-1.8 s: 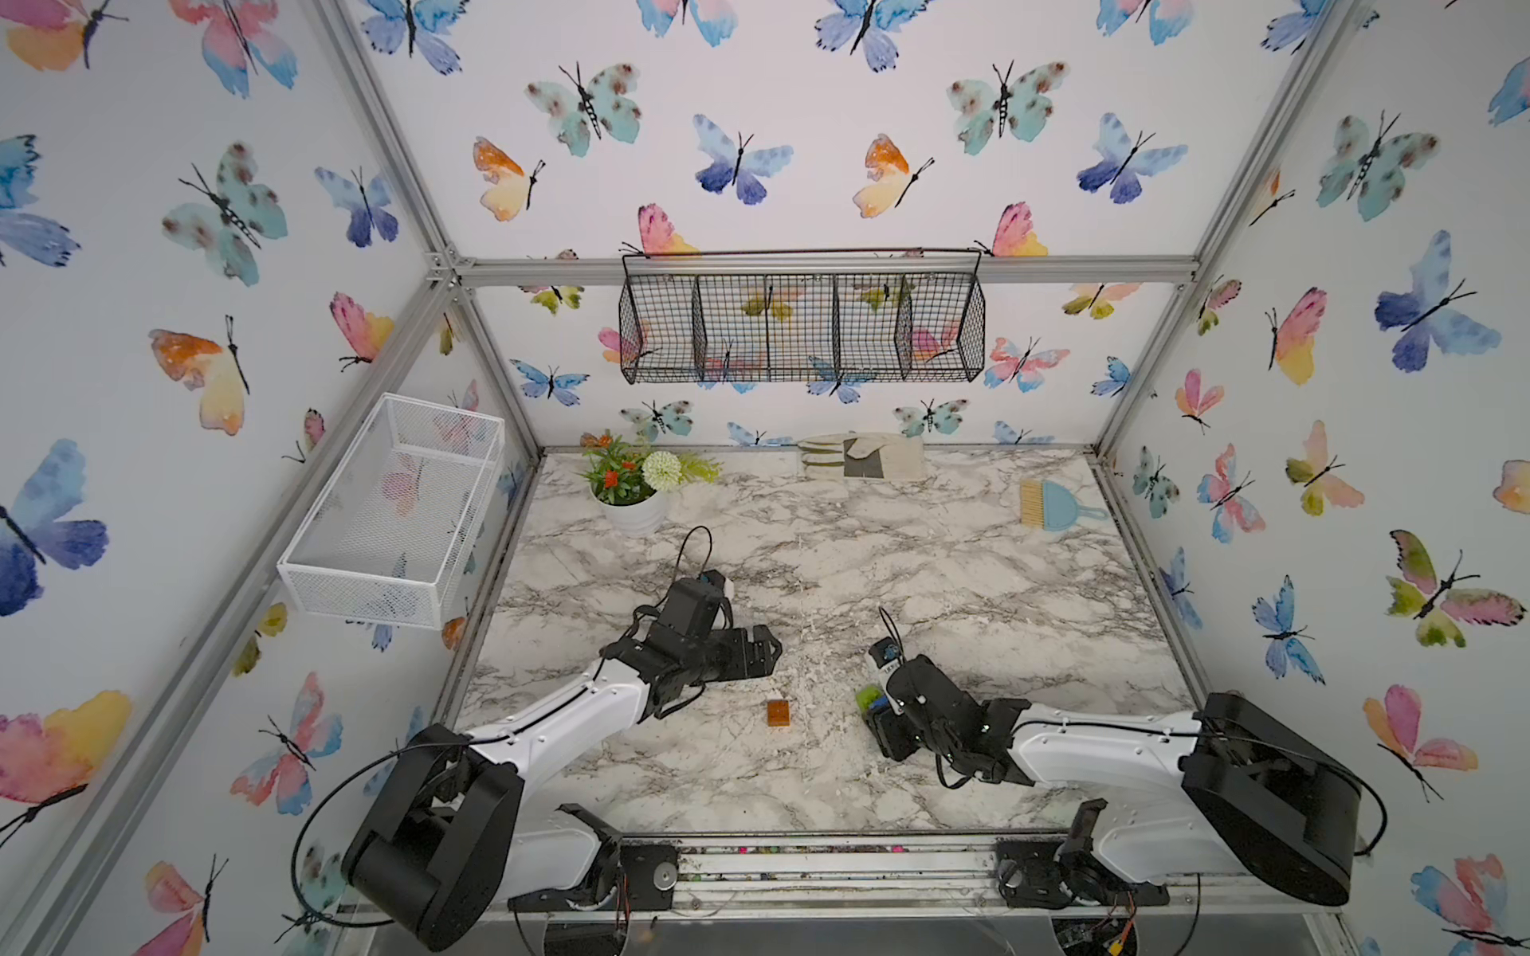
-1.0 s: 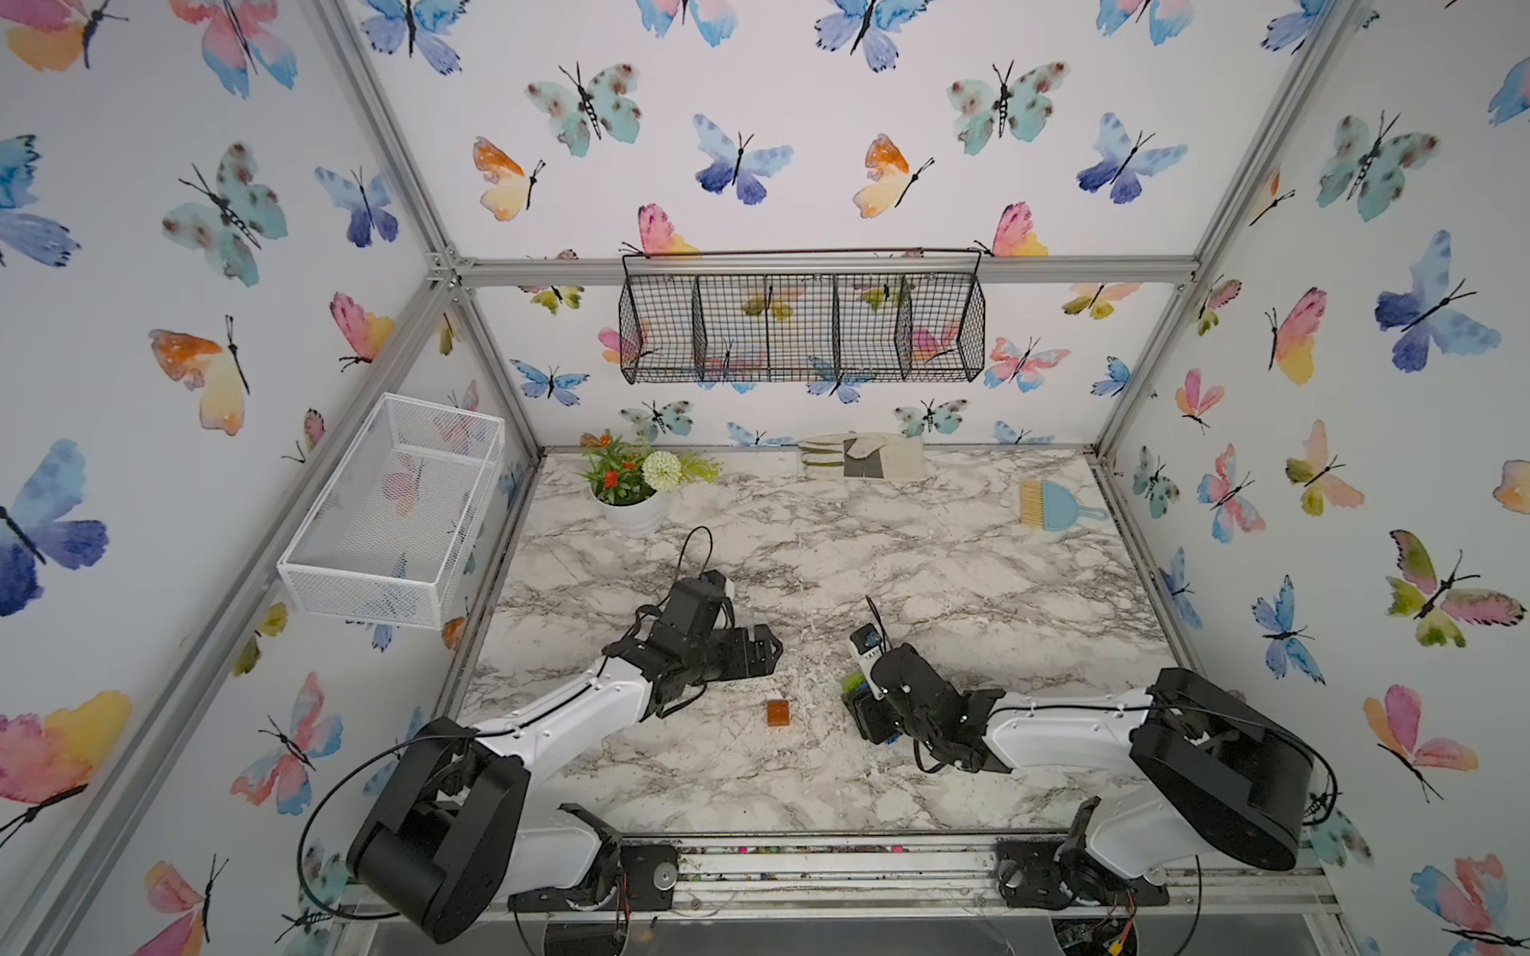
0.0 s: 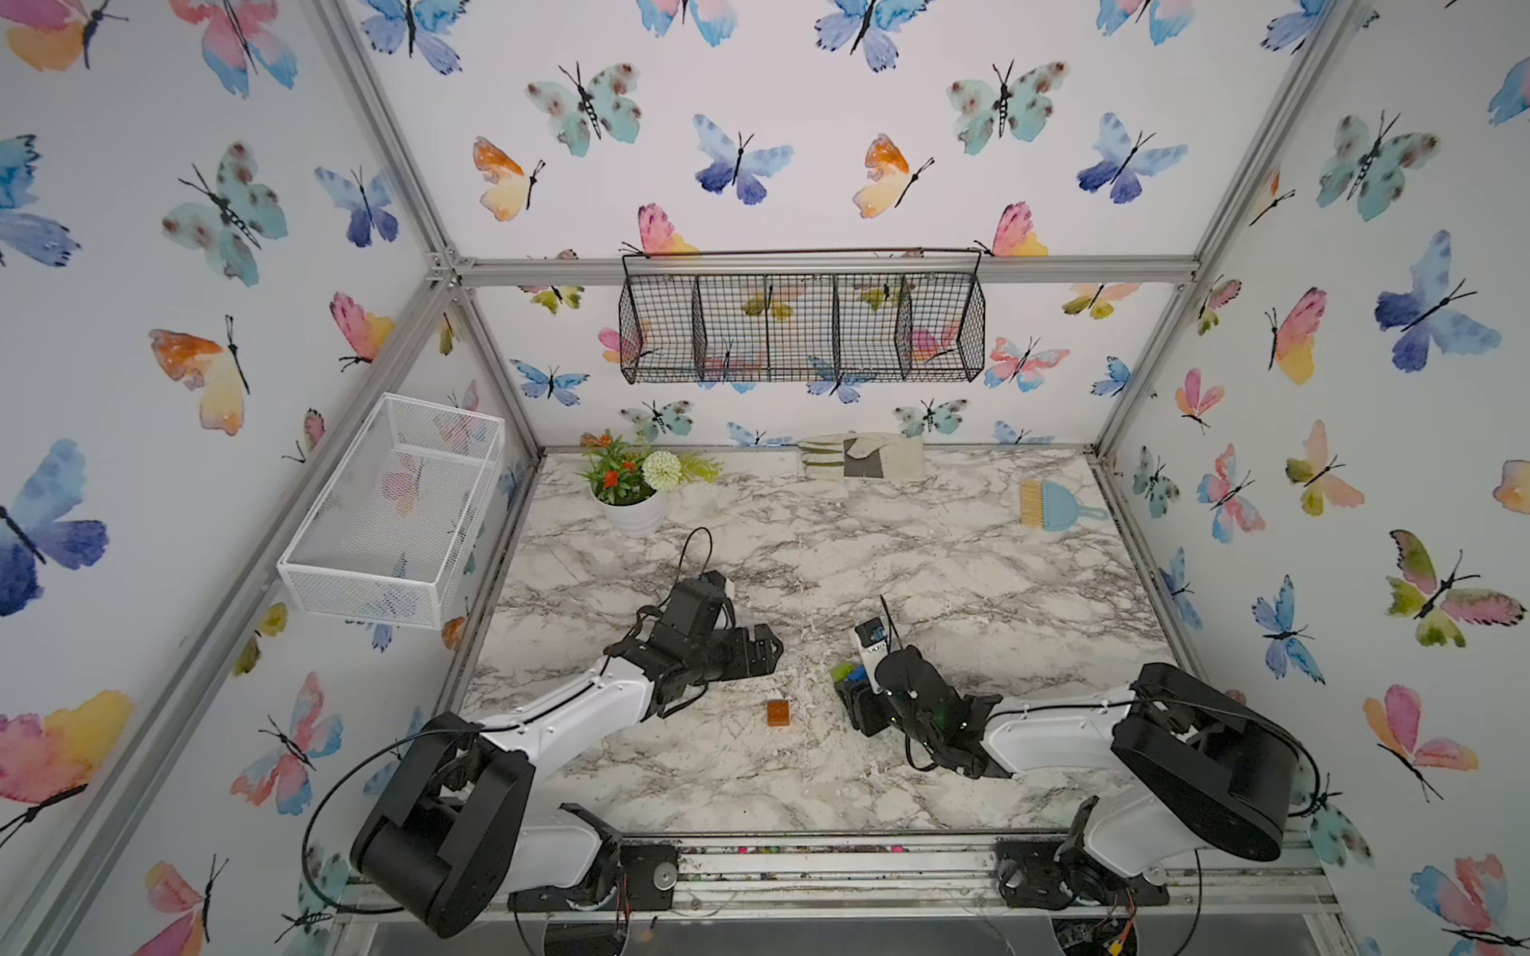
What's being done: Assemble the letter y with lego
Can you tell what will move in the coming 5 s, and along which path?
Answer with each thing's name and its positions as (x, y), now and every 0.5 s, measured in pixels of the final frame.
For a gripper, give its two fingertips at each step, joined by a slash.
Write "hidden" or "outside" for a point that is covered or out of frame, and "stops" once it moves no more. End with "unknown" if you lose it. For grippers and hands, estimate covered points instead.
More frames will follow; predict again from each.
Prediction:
blue, pink and green lego assembly: (858, 688) (858, 688) (858, 688) (856, 686) (856, 684) (855, 684) (847, 686) (839, 688) (830, 702) (822, 700) (816, 700)
left gripper: (774, 667)/(784, 645) (774, 667)/(784, 645) (774, 667)/(784, 645) (774, 667)/(784, 645) (774, 667)/(784, 645) (773, 666)/(782, 644) (745, 653)/(748, 630) (717, 640)/(714, 616) stops
right gripper: (849, 700)/(870, 684) (848, 700)/(869, 684) (846, 700)/(868, 684) (846, 700)/(868, 683) (845, 699)/(866, 682) (844, 698)/(865, 681) (838, 703)/(855, 683) (832, 708)/(845, 685) (819, 726)/(823, 699) (812, 722)/(815, 695) (809, 722)/(809, 695)

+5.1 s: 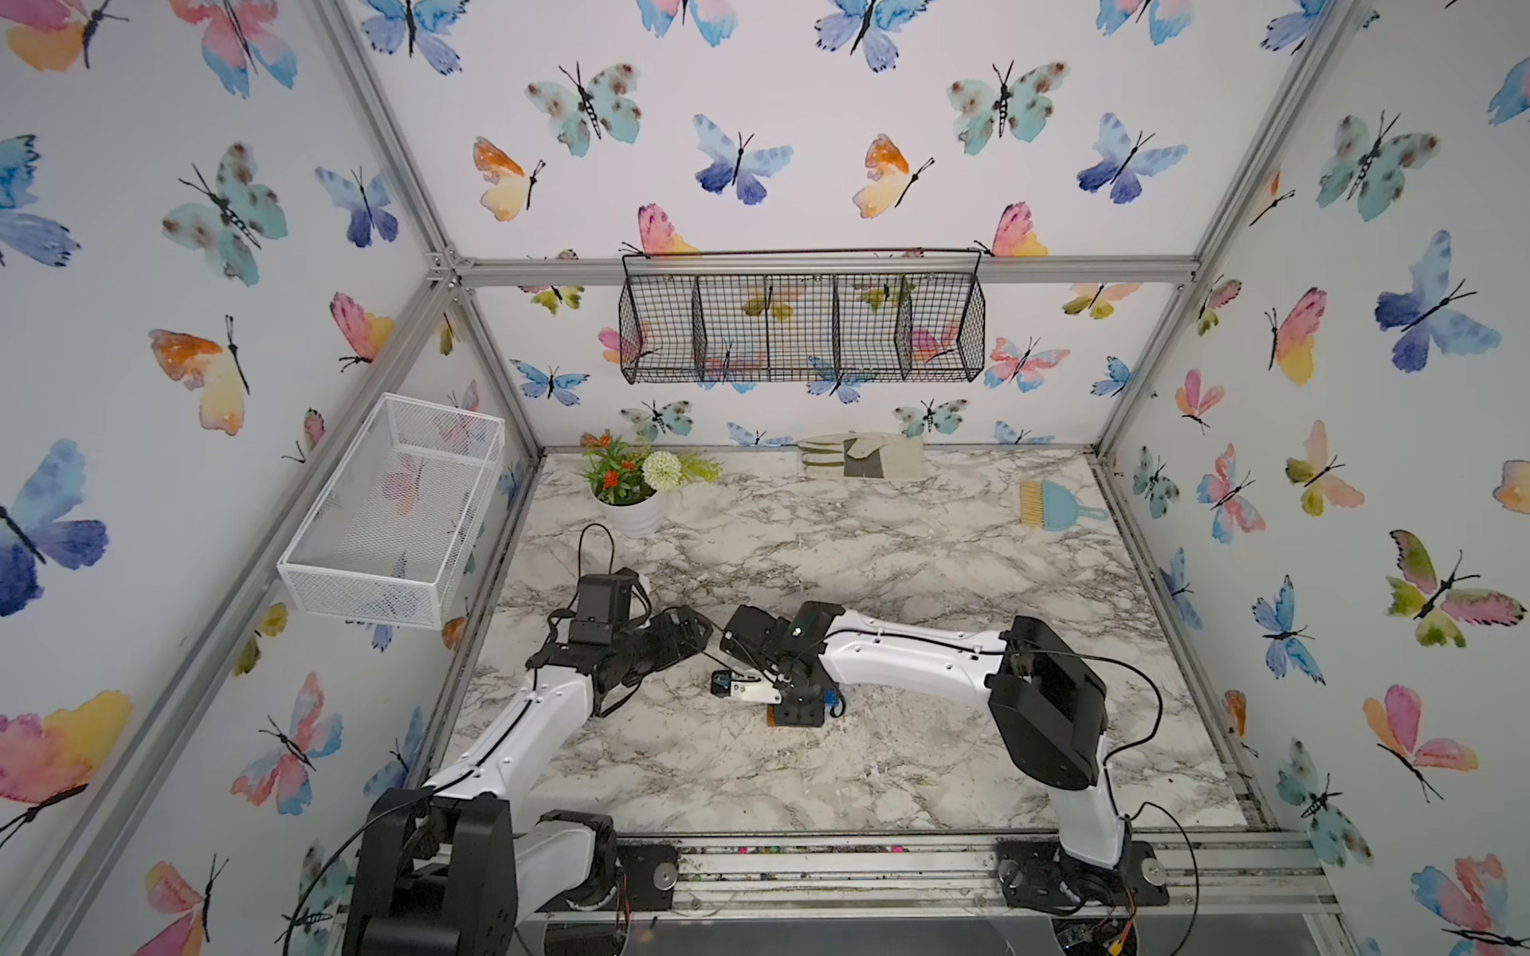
blue, pink and green lego assembly: (815, 700) (809, 710) (813, 710) hidden hidden hidden hidden (870, 662) (861, 679) (843, 710) (823, 714)
left gripper: (708, 643)/(705, 621) (708, 645)/(705, 623) (720, 663)/(717, 641) (767, 713)/(775, 694) (780, 743)/(794, 727) (773, 755)/(791, 741) (772, 760)/(791, 743) (768, 758)/(788, 741) (749, 754)/(765, 732) (717, 708)/(709, 682) (682, 665)/(670, 636)
right gripper: (808, 722)/(808, 695) (801, 734)/(802, 707) (809, 724)/(813, 700) (835, 678)/(850, 661) (846, 661)/(865, 647) (846, 662)/(865, 648) (844, 662)/(864, 648) (846, 681)/(861, 661) (843, 703)/(856, 681) (834, 735)/(840, 708) (814, 741)/(816, 714)

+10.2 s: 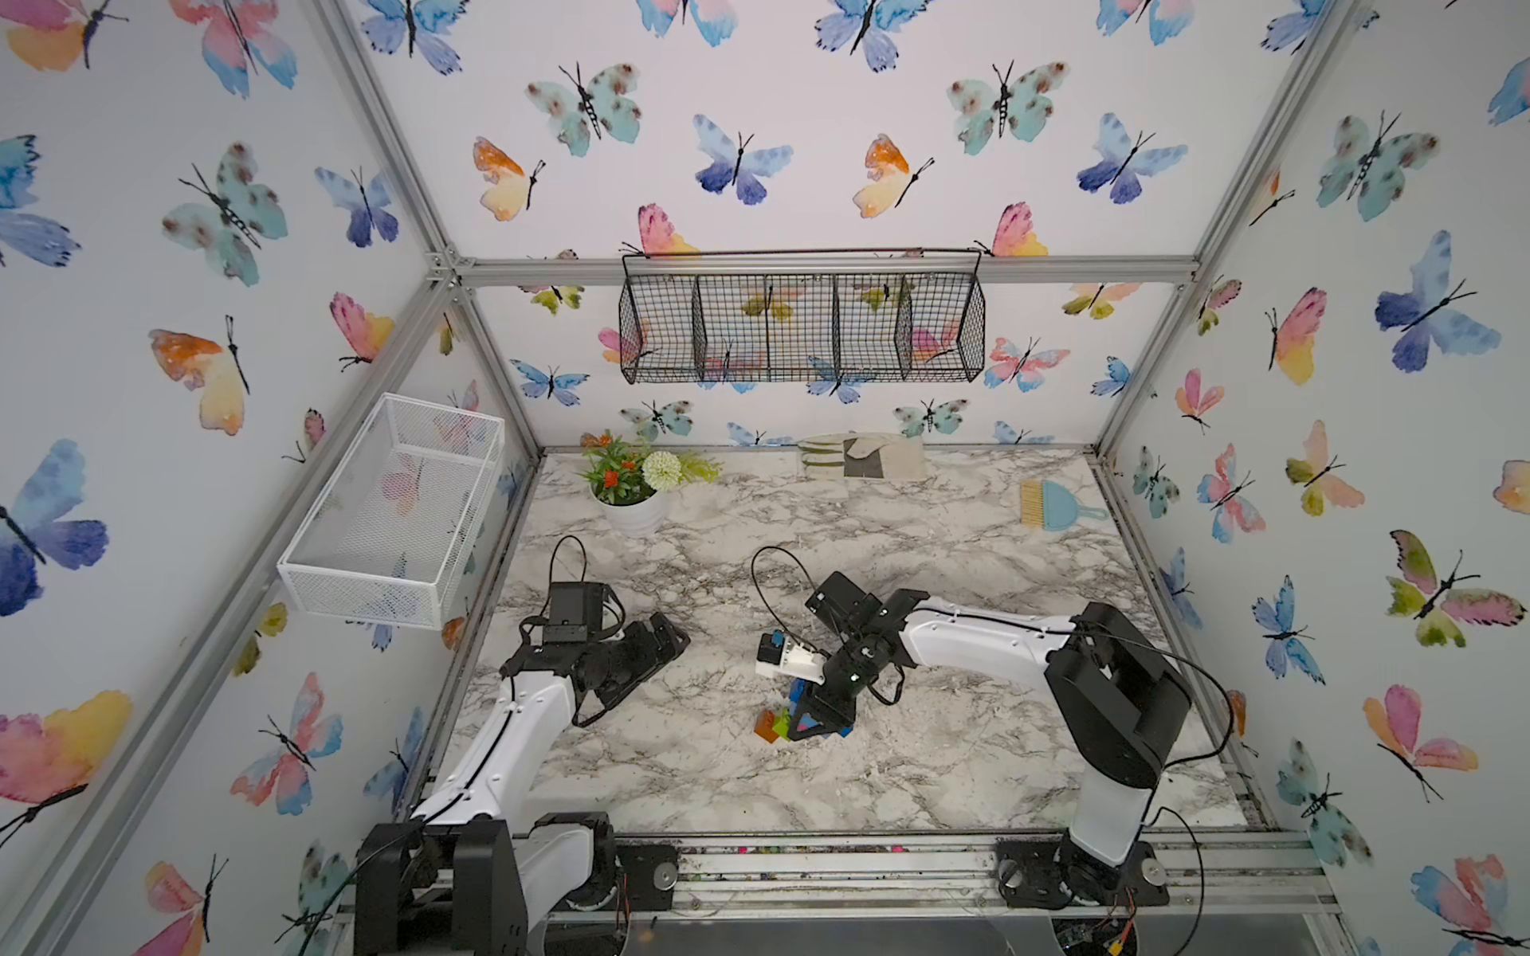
blue, pink and green lego assembly: (810, 715) (813, 703) (815, 712) (815, 711) (815, 706) (815, 704) (815, 703) (815, 700) (813, 684) stops
right gripper: (794, 739)/(796, 703) (796, 722)/(803, 693) (794, 719)/(803, 691) (794, 706)/(802, 682) (797, 675)/(804, 657) (819, 697)/(814, 677) (844, 734)/(825, 710) (841, 736)/(822, 710) (839, 715)/(822, 684) (837, 709)/(820, 676) (875, 675)/(865, 638)

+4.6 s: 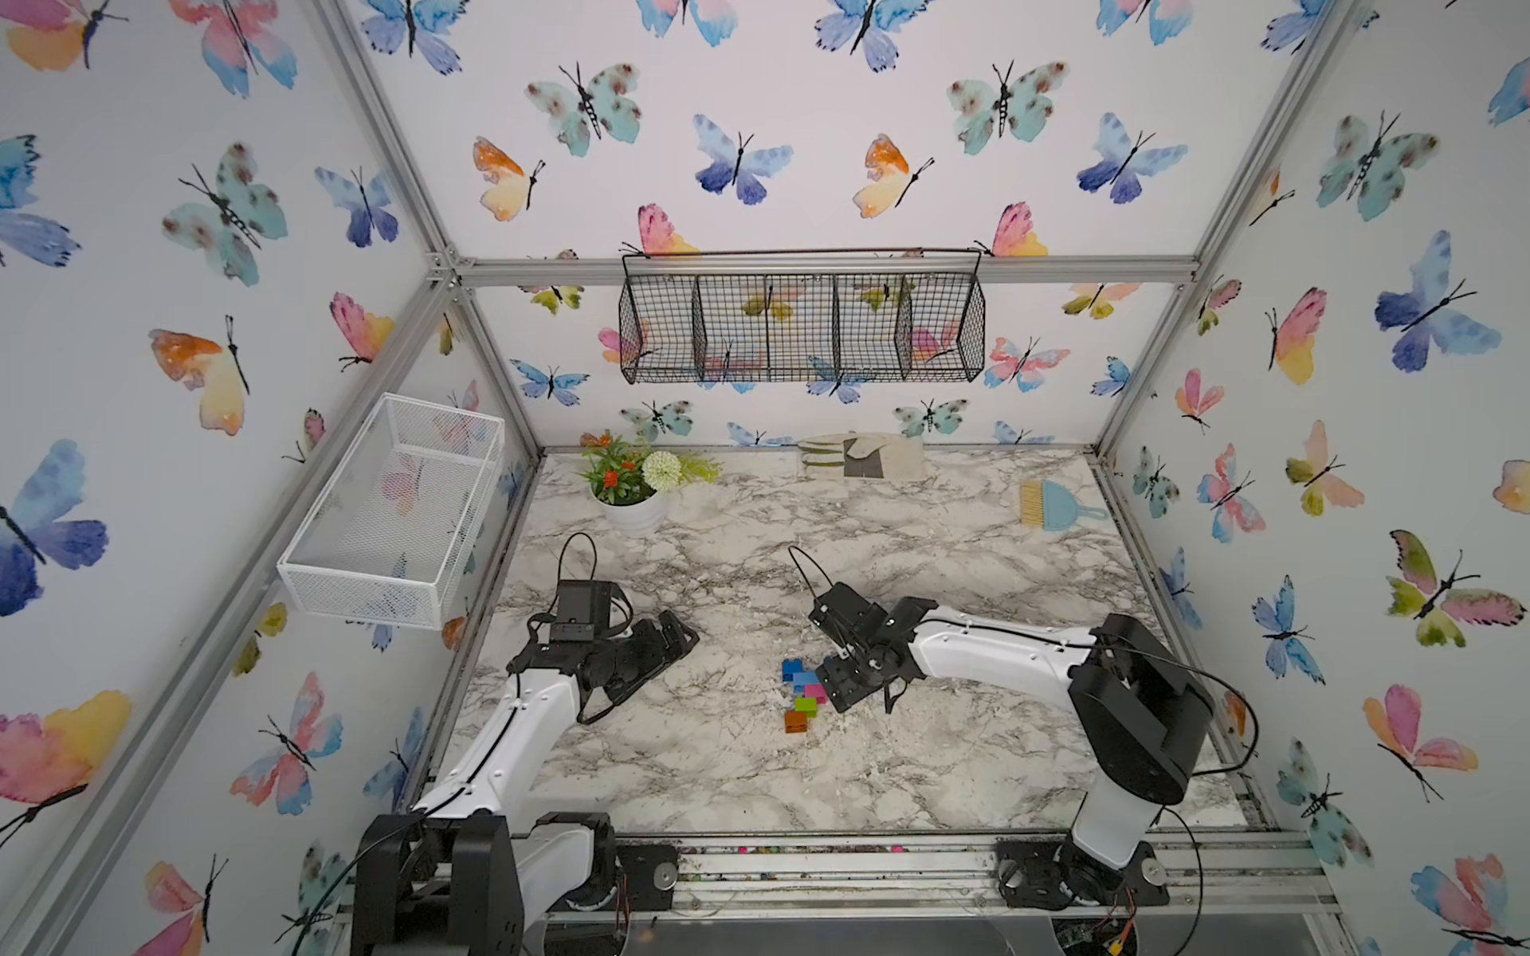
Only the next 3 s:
left gripper: (698, 641)/(674, 617) (681, 623)/(660, 595) (664, 606)/(647, 574) (650, 602)/(634, 564) (650, 636)/(630, 590) (660, 629)/(646, 578) (660, 629)/(648, 578)
right gripper: (837, 707)/(820, 674) (885, 667)/(876, 629) (932, 627)/(933, 584) (974, 603)/(982, 554) (987, 631)/(996, 581) stops

